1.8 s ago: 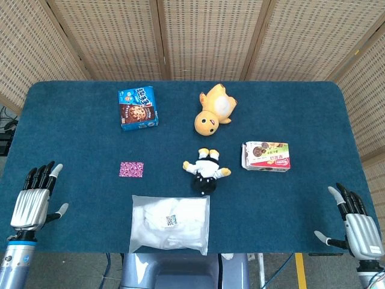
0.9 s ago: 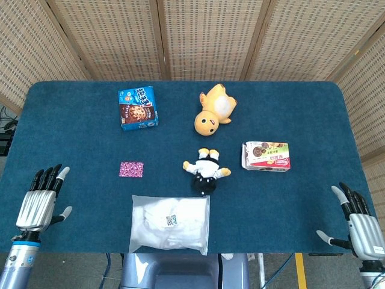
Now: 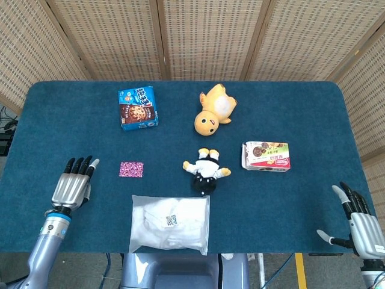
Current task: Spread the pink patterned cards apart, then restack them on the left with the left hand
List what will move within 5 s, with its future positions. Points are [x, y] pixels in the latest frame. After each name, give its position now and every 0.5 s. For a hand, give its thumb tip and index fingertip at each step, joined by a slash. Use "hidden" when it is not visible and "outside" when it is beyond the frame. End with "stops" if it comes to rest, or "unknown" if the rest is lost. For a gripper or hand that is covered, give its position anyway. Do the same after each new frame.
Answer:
pink patterned card: [131, 169] [131, 169] [131, 169] [131, 169] [131, 169] [131, 169] [128, 169] [117, 169] [99, 170] [93, 170] [93, 170]
left robot hand: [89, 185]/[98, 160] [97, 184]/[107, 159] [105, 184]/[114, 160] [111, 183]/[118, 164] [120, 183]/[125, 167] [127, 184]/[132, 170] [122, 187]/[127, 172] [112, 187]/[119, 169] [94, 188]/[101, 170] [91, 184]/[99, 164] [112, 187]/[119, 169]

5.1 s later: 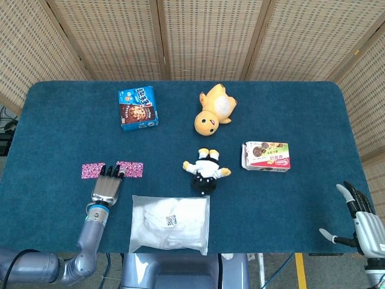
pink patterned card: [126, 169] [126, 169] [128, 169] [124, 174] [120, 179] [121, 186] stops
left robot hand: [116, 188]/[123, 170] [116, 187]/[122, 169] [119, 188]/[125, 170] [113, 195]/[120, 176] [108, 200]/[116, 181] [106, 205]/[114, 187] [105, 202]/[114, 177] [115, 191]/[119, 154] [123, 183]/[126, 153] [127, 179]/[130, 150] [128, 180]/[132, 152]

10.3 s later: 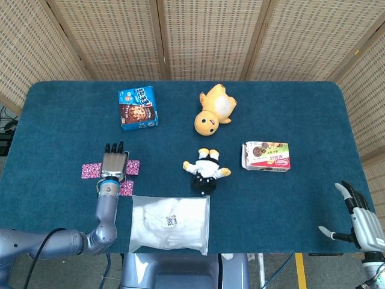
pink patterned card: [128, 167] [111, 166] [91, 167] [92, 170] stops
left robot hand: [125, 178]/[128, 154] [108, 176]/[110, 152] [88, 179]/[90, 154] [87, 181]/[88, 157] [87, 181]/[89, 157] [90, 180]/[91, 156] [88, 180]/[90, 156] [90, 180]/[91, 155] [97, 183]/[99, 156] [105, 192]/[107, 166] [114, 199]/[117, 173]

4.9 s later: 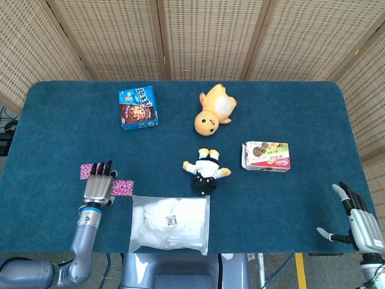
left robot hand: [112, 199]/[115, 173] [118, 199]/[121, 173] [119, 199]/[123, 174] stops

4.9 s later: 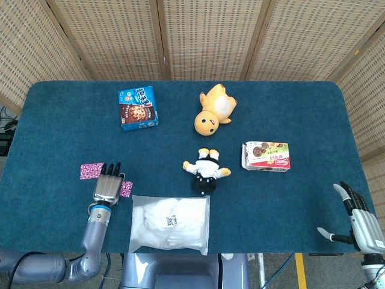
pink patterned card: [120, 188] [120, 187] [120, 187] [116, 183] [105, 176] [94, 170] stops
left robot hand: [117, 199]/[124, 175] [117, 199]/[123, 175] [117, 199]/[123, 175] [113, 195]/[119, 170] [103, 187]/[106, 163] [91, 182]/[93, 157] stops

